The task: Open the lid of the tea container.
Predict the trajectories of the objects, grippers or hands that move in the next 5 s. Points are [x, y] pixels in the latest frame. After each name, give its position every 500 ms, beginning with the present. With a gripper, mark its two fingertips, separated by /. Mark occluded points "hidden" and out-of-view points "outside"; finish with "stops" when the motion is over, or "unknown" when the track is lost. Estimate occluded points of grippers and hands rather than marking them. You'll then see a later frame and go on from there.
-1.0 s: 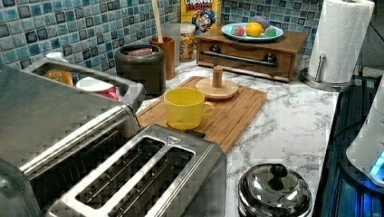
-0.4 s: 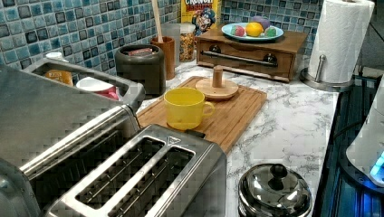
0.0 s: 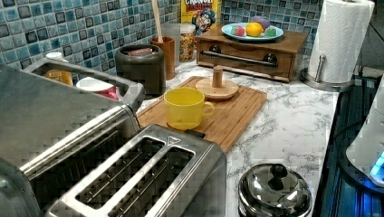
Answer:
black robot gripper: outside outside outside [193, 11]/[215, 6] [202, 32]/[216, 30] [206, 39]/[223, 36] [210, 47]/[230, 43] [208, 54]/[229, 50] [202, 61]/[223, 56] [205, 74]/[225, 67] [205, 81]/[226, 73]

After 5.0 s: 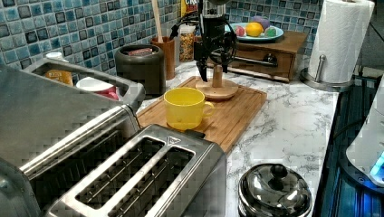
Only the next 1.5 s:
black robot gripper: [205, 81]/[226, 73] [208, 83]/[227, 74] [213, 83]/[228, 76] [216, 83]/[227, 77]

